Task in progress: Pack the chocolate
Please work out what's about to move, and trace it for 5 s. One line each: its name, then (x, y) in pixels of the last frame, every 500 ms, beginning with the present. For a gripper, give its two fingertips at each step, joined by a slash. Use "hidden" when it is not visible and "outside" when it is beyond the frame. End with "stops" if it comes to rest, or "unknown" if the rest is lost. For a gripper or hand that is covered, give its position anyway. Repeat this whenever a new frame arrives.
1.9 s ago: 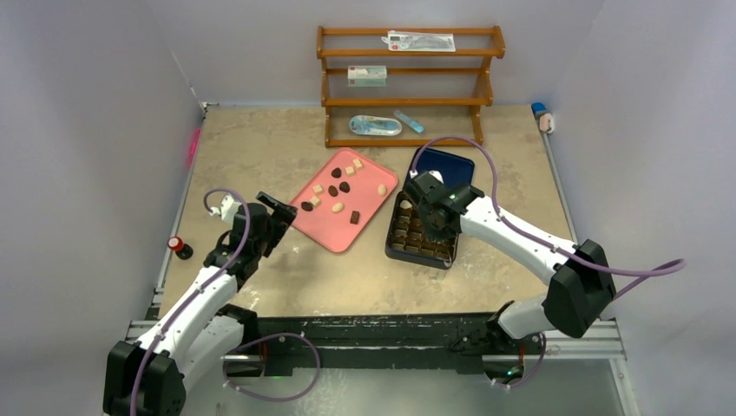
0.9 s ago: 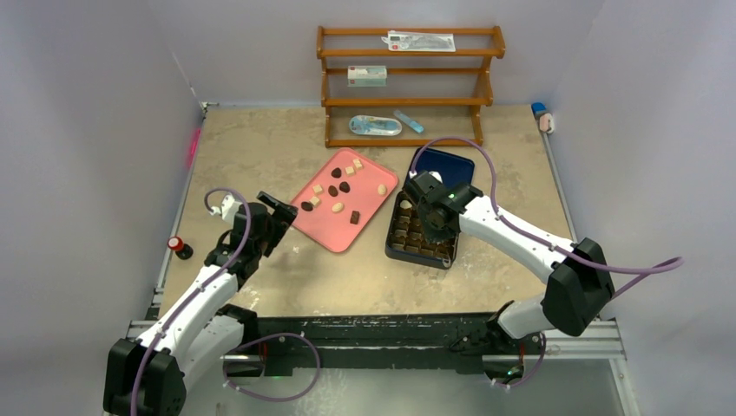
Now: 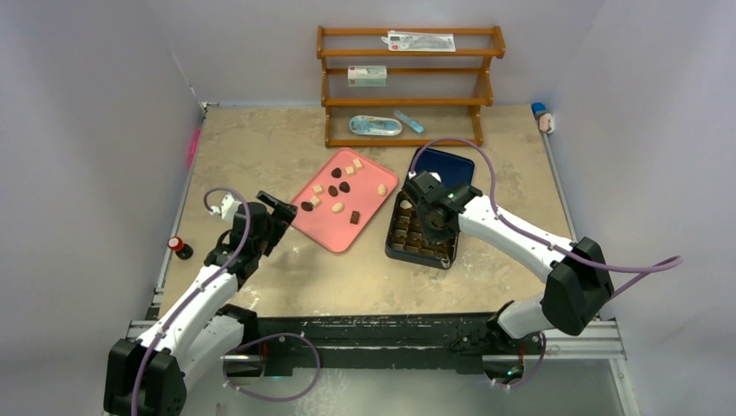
metal tongs with black tips: (434, 236) (434, 236) (422, 224) (409, 211) (387, 199) (369, 193) (365, 193) (365, 194) (366, 195) (367, 195) (371, 191)
robot's right gripper: (434, 239)/(440, 237) (434, 239)/(441, 237) (431, 231)/(437, 229) (413, 217)/(418, 215) (388, 205)/(394, 203) (371, 201)/(378, 198) (367, 200)/(374, 197) (366, 201)/(373, 197) (371, 202)/(371, 202) (373, 202)/(373, 202) (376, 198)/(376, 198)

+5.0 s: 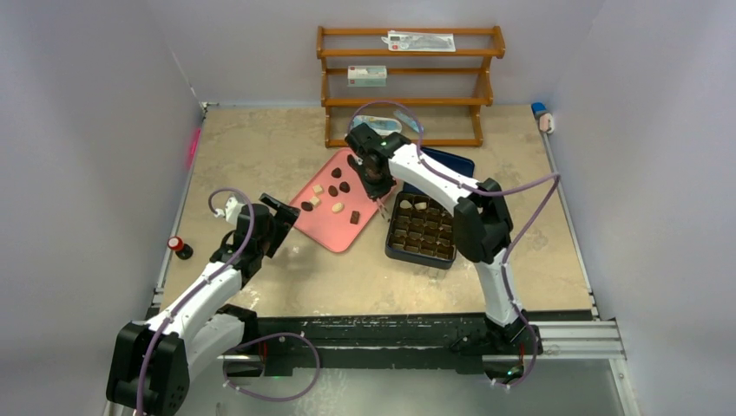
metal tongs with black tips: (371, 191) (409, 211) (437, 233) (444, 240) (445, 242) (443, 241) stops
robot's right gripper: (377, 197)/(377, 197) (412, 212)/(412, 212) (442, 233)/(442, 233) (450, 243)/(450, 243) (452, 246)/(452, 246) (447, 246)/(448, 245) stops

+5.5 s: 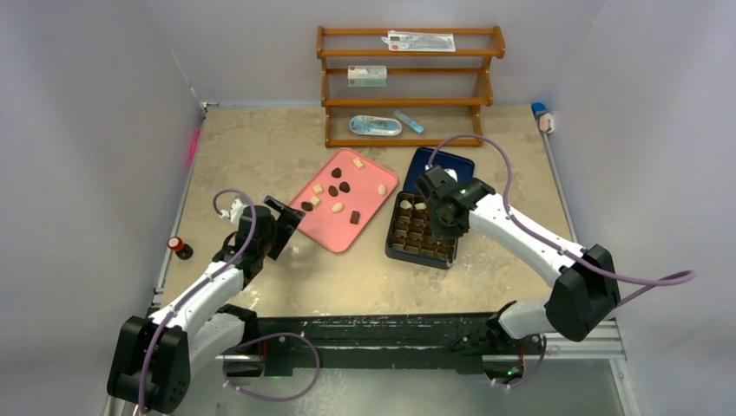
metal tongs with black tips: (440, 234) (409, 219) (380, 202) (373, 191) (373, 185) (372, 184) (373, 185) (373, 185) (372, 182) (375, 184) (399, 198)
robot's right gripper: (442, 237)/(447, 236) (411, 222)/(415, 220) (382, 207)/(386, 205) (375, 196)/(383, 193) (374, 193)/(382, 190) (371, 191)/(379, 188) (376, 191)/(376, 191) (377, 193)/(377, 193) (376, 187)/(376, 187) (376, 188)/(376, 188) (407, 204)/(407, 204)

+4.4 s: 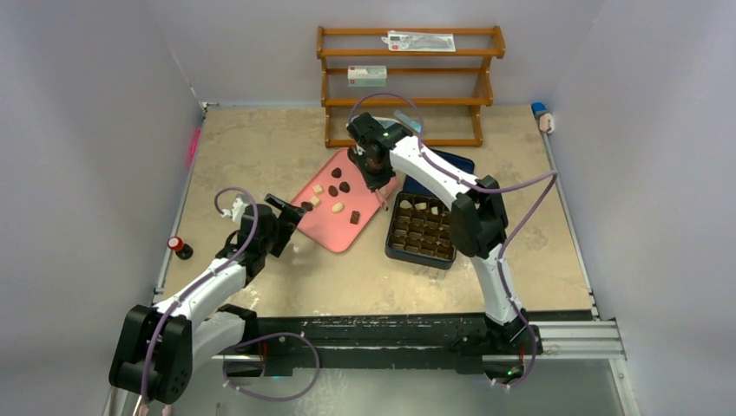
metal tongs with black tips: (371, 182) (391, 192) (433, 220) (456, 237) (459, 241) stops
robot's right gripper: (374, 188)/(374, 188) (398, 199)/(398, 199) (438, 220)/(438, 220) (463, 239)/(463, 239) (466, 247)/(466, 247) (462, 247)/(462, 247) (459, 248)/(459, 248) (459, 248)/(459, 248) (456, 248)/(460, 248) stops

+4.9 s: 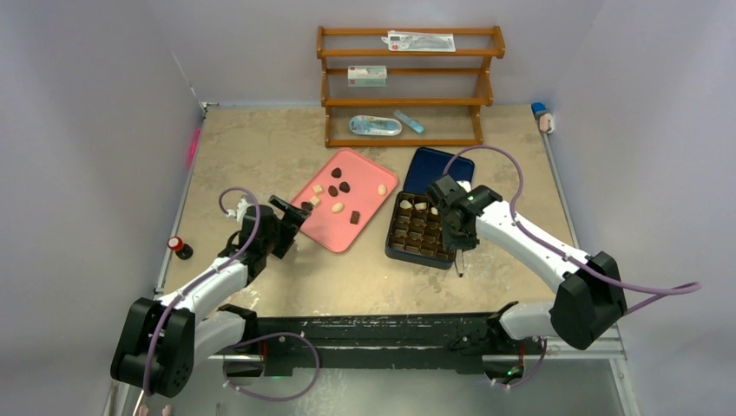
metal tongs with black tips: (454, 244) (454, 242) (442, 233) (399, 215) (374, 209) (365, 207) (362, 206) (361, 206) (363, 206) stops
robot's right gripper: (454, 249)/(461, 248) (454, 248)/(459, 247) (446, 235)/(450, 235) (398, 221)/(402, 219) (376, 218)/(384, 214) (367, 216)/(375, 212) (365, 215)/(372, 211) (364, 215)/(372, 210) (369, 212)/(371, 210) stops

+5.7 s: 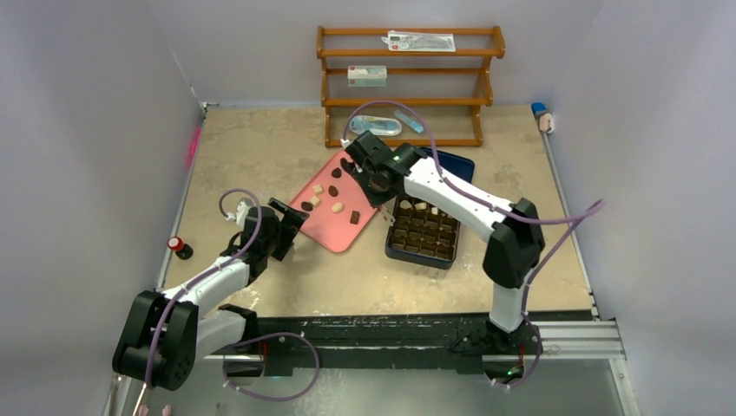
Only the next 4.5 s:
metal tongs with black tips: (369, 194) (408, 210) (430, 236) (436, 247) (435, 249) (435, 251) (434, 250) (425, 245) (401, 234) (384, 225)
robot's right gripper: (376, 202)/(378, 200) (412, 218)/(415, 217) (435, 243)/(439, 242) (438, 254)/(441, 253) (436, 257)/(439, 256) (435, 257)/(439, 256) (432, 258)/(439, 256) (433, 257)/(438, 256) (414, 246)/(418, 244) (373, 228)/(379, 224)

